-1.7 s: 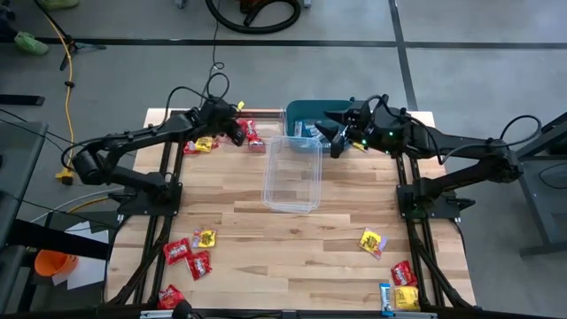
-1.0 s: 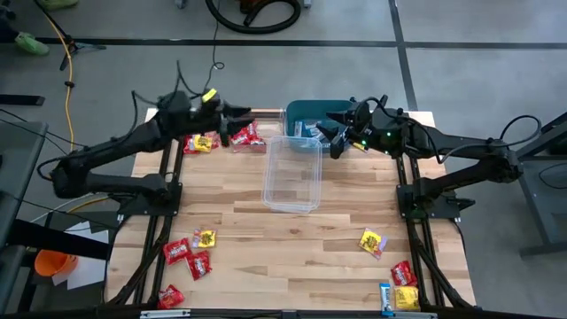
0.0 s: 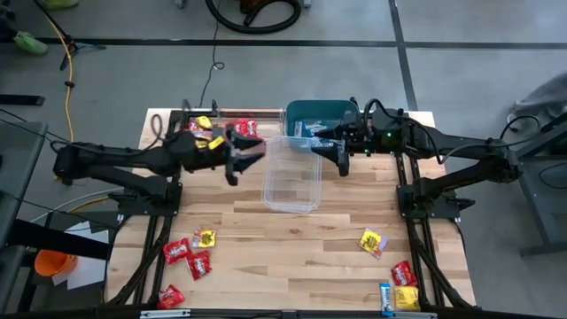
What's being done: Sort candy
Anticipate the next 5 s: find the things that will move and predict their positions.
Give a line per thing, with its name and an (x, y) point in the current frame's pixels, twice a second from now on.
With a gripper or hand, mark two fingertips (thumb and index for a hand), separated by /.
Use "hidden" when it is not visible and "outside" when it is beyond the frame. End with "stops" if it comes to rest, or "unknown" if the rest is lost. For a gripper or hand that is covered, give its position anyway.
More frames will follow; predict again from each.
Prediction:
robot's left gripper: (264, 142)/(265, 154) (240, 133)/(243, 143) (243, 134)/(246, 146) (245, 135)/(248, 147) (245, 134)/(248, 146) (245, 135)/(248, 146) (245, 135)/(248, 146) (245, 134)/(248, 145) (241, 127)/(245, 137) (238, 121)/(242, 131) (237, 117)/(241, 127)
robot's right gripper: (312, 149)/(315, 136) (312, 149)/(315, 136) (312, 149)/(315, 136) (312, 149)/(315, 136) (312, 149)/(315, 136) (319, 137)/(327, 129) (358, 118)/(371, 119) (371, 113)/(381, 120) (373, 121)/(383, 128) (375, 117)/(383, 125) (378, 125)/(384, 130)

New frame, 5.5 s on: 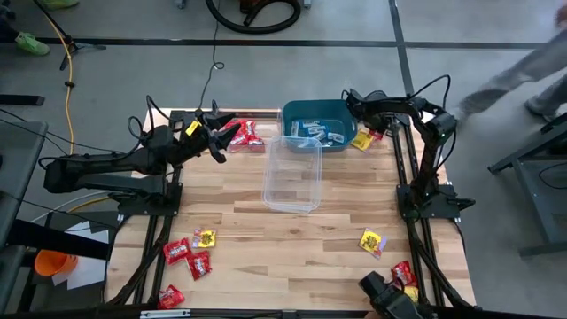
red candy packet: (375, 131) (376, 129) hidden (364, 127) (364, 128) (363, 128) (362, 129) (364, 128) (369, 122) (351, 113) (318, 136)
human hand: (557, 19)/(559, 27) (492, 64)/(493, 75) (521, 166)/(529, 176) outside outside outside outside outside outside outside outside
robot's left gripper: (235, 114)/(240, 124) (233, 111)/(238, 121) (233, 111)/(238, 121) (233, 112)/(238, 121) (233, 112)/(238, 121) (233, 111)/(238, 120) (233, 111)/(238, 120) (233, 111)/(238, 120) (233, 112)/(238, 120) (242, 118)/(246, 127) (278, 141)/(277, 153)
robot's right gripper: (379, 129)/(381, 130) (383, 120)/(383, 120) (381, 90)/(381, 90) (366, 98)/(366, 98) (370, 126)/(372, 128) (366, 129)/(372, 138) (363, 130)/(367, 139) (368, 138)/(368, 139) (376, 113)/(376, 113) (358, 112)/(358, 112) (326, 137)/(326, 137)

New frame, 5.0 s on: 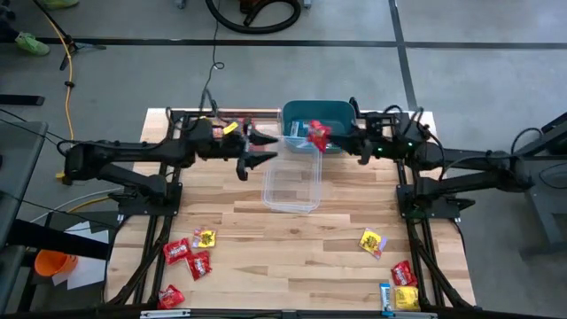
red candy packet: (318, 136) (298, 160) (295, 160) (290, 164) (290, 167) (283, 161) (266, 147) (237, 126) (236, 127) (239, 134) (238, 135)
robot's left gripper: (278, 141)/(277, 153) (285, 145)/(283, 157) (285, 151)/(282, 162) (285, 157)/(280, 167) (288, 162)/(282, 172) (290, 165)/(289, 166) (262, 146)/(262, 146) (239, 127)/(239, 127) (231, 128)/(233, 129) (233, 118)/(239, 121) (230, 143)/(230, 150)
robot's right gripper: (326, 137)/(326, 137) (306, 160)/(306, 160) (305, 163)/(305, 163) (301, 166)/(301, 166) (296, 166)/(296, 166) (296, 166)/(296, 166) (321, 137)/(323, 129) (334, 125)/(344, 115) (339, 116)/(351, 110) (339, 118)/(351, 112) (335, 127)/(345, 119)

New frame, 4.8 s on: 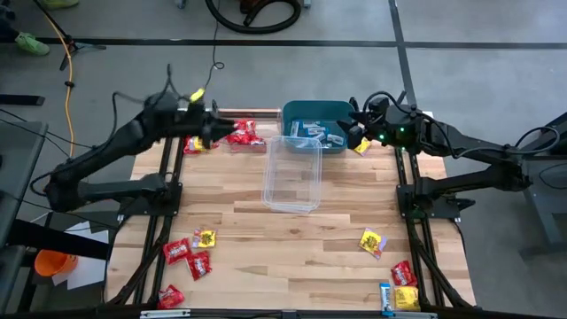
red candy packet: (198, 264) (198, 264) (198, 264) (198, 264) hidden (199, 265) (206, 253) (252, 168) (262, 154) (259, 137) (247, 106)
robot's left gripper: (235, 124)/(237, 129) (236, 180)/(234, 189) (213, 223)/(206, 235) (201, 268)/(194, 279) (197, 261)/(196, 273) (197, 255)/(198, 264) (204, 260)/(204, 260) (250, 170)/(250, 170) (261, 157)/(261, 157) (261, 152)/(261, 152) (245, 108)/(245, 108)
robot's right gripper: (337, 121)/(348, 115) (329, 134)/(335, 125) (317, 145)/(321, 135) (319, 174)/(320, 162) (326, 184)/(328, 173) (326, 183)/(328, 172) (326, 183)/(328, 172) (306, 175)/(303, 160) (293, 179)/(291, 164) stops

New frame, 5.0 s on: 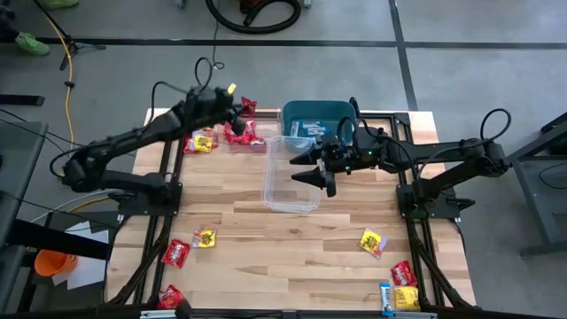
red candy packet: (247, 106) (238, 131) stops
red candy packet: (403, 274) (403, 274) (403, 274) (403, 274) (403, 274) (403, 274) (403, 274) (403, 274) (404, 276) (400, 268) (342, 244)
robot's left gripper: (245, 108)/(245, 108) (237, 135)/(237, 135) (232, 122)/(238, 127) (240, 122)/(240, 130) (258, 163)/(256, 177) (258, 158)/(258, 172) (259, 155)/(260, 169) (259, 149)/(261, 162) (259, 149)/(261, 162) (256, 147)/(258, 161) (242, 130)/(246, 143)
robot's right gripper: (292, 177)/(291, 164) (292, 176)/(291, 164) (292, 176)/(291, 163) (312, 150)/(306, 135) (311, 168)/(307, 154) (311, 172)/(307, 157) (353, 254)/(359, 243) (390, 272)/(404, 265) (393, 275)/(406, 266) (395, 262)/(396, 261) (343, 244)/(343, 243)

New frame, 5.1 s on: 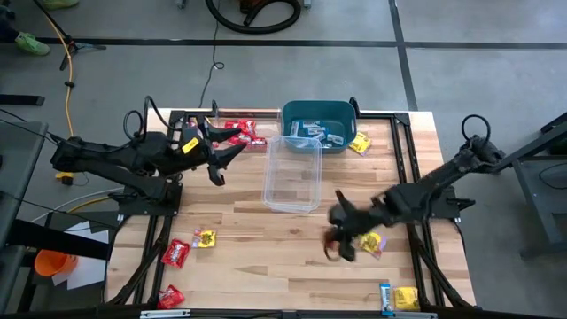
red candy packet: (330, 239) (286, 177) (281, 183) (263, 164) (246, 146) (231, 122) (230, 115) (232, 128) stops
robot's left gripper: (242, 131)/(246, 143) (256, 157)/(255, 169) (282, 180)/(278, 190) (279, 184)/(278, 187) (264, 169)/(264, 169) (231, 128)/(231, 128) (231, 118)/(231, 119) (232, 122)/(237, 124) (240, 99)/(244, 103) (235, 126)/(236, 135) (204, 213)/(202, 221)
robot's right gripper: (326, 238)/(326, 237) (287, 175)/(286, 174) (283, 180)/(282, 179) (281, 176)/(280, 173) (297, 172)/(291, 152) (321, 149)/(317, 127) (316, 131)/(318, 113) (316, 138)/(320, 120) (350, 118)/(356, 100) (333, 132)/(338, 115) (314, 139)/(319, 123)

